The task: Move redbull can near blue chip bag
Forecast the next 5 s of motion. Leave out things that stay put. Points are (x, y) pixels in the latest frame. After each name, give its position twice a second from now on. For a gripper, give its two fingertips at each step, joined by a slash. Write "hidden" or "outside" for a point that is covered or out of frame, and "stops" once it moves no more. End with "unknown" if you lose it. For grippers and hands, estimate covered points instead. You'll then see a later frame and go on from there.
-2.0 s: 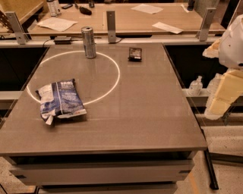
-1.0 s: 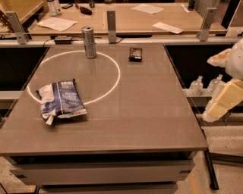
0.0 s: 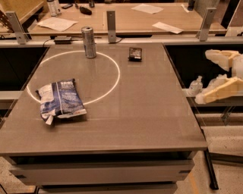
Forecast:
robot gripper with yellow fingers: (196, 100)/(207, 54) (195, 100)/(205, 54) (181, 93)/(195, 51) (161, 84)/(182, 48) (145, 74)/(170, 44) (129, 63)/(153, 36) (123, 59)/(147, 33) (119, 59)/(145, 34) (111, 58)/(139, 35) (104, 57)/(133, 36) (98, 57)/(126, 37)

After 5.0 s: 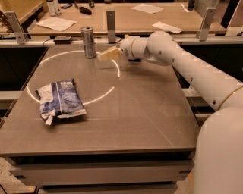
silver and blue Red Bull can: (89, 42) (89, 42) (89, 42) (89, 42) (89, 42) (90, 42) (92, 42) (99, 45) (106, 48) (107, 51) (106, 53)
robot gripper with yellow fingers: (98, 57)/(126, 37) (92, 56)/(117, 35) (87, 54)/(110, 33) (83, 54)/(104, 34) (80, 54)/(98, 35) (82, 50)/(91, 39) (86, 49)/(94, 39) (92, 52)/(100, 42) (99, 55)/(107, 44) (100, 59)/(108, 47) (99, 61)/(108, 49)

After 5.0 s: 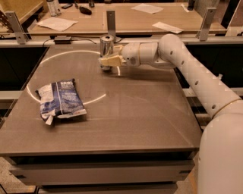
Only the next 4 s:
silver and blue Red Bull can: (106, 53) (105, 52) (99, 55) (95, 65) (92, 74) (91, 79) (90, 80) stops
robot gripper with yellow fingers: (99, 61)/(108, 49) (97, 61)/(106, 48) (92, 65)/(100, 50) (89, 75)/(96, 59) (85, 85)/(92, 68) (85, 91)/(92, 72) (84, 92)/(91, 74) (84, 94)/(90, 74) (84, 96)/(90, 74)

